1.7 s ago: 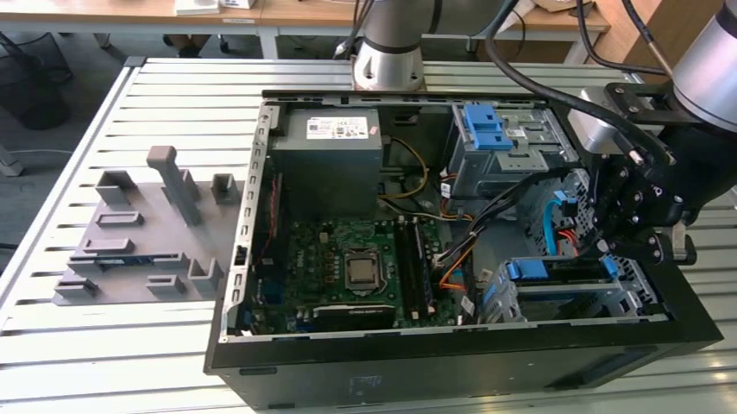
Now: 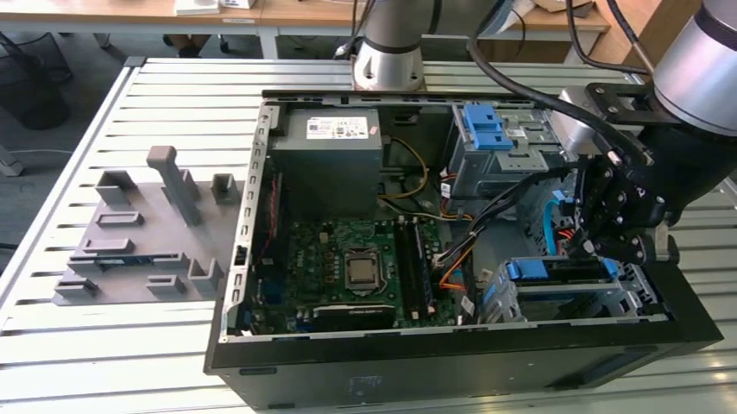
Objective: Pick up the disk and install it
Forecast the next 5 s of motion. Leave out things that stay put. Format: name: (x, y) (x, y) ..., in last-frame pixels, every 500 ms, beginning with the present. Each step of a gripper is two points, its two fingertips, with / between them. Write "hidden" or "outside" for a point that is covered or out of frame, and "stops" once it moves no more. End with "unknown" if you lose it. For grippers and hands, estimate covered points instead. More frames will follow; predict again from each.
gripper: (577, 253)/(578, 253) (580, 250)/(580, 250) (586, 243)/(586, 243) (581, 243)/(582, 243) (573, 243)/(573, 244) (573, 240)/(573, 241) (575, 235)/(575, 235) (577, 228)/(577, 229) (576, 222)/(576, 223) (574, 215)/(575, 215) (575, 210)/(575, 211)

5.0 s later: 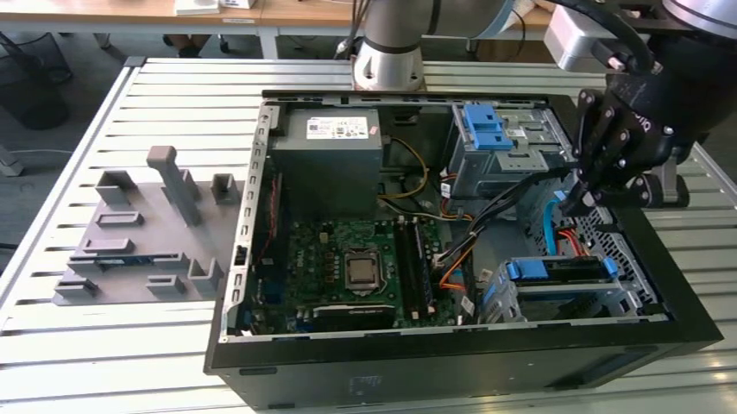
gripper: (575, 210)/(575, 211) (574, 207)/(574, 208) (573, 204)/(573, 205) (572, 202)/(572, 202) (568, 194)/(573, 205) (565, 189)/(573, 205) (563, 192)/(570, 208) (561, 195)/(568, 210) (561, 197)/(567, 212) (564, 206)/(564, 206) (563, 206)/(564, 207)

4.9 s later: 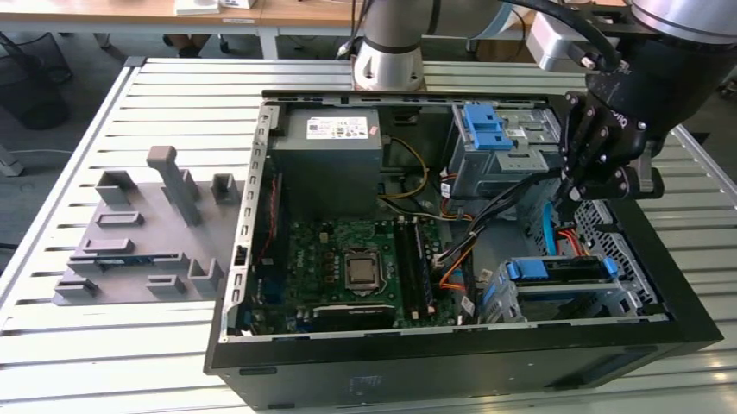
gripper: (563, 206)/(564, 207) (562, 205)/(565, 211) (563, 207)/(566, 213) (563, 208)/(566, 214) (561, 206)/(567, 218) (562, 211)/(565, 215) (561, 208)/(564, 213) (558, 204)/(560, 209) (558, 212)/(560, 217) (560, 222)/(562, 227) (560, 225)/(562, 230)

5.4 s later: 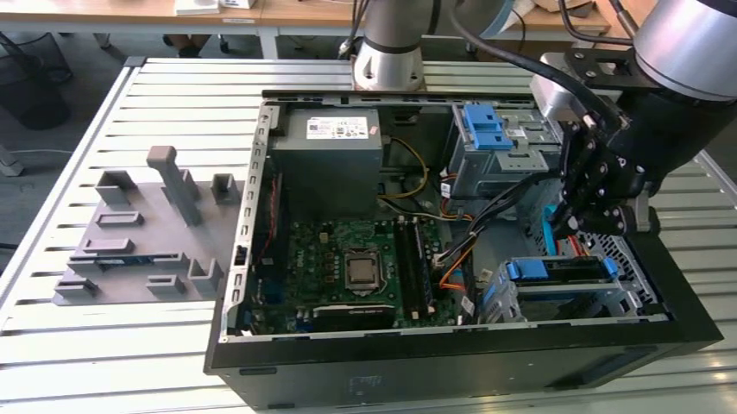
gripper: (560, 226)/(562, 231) (563, 231)/(565, 237) (564, 237)/(566, 242) (564, 240)/(566, 246) (564, 241)/(566, 246) (566, 242)/(568, 247) (566, 244)/(568, 249) (567, 246)/(569, 251) stops

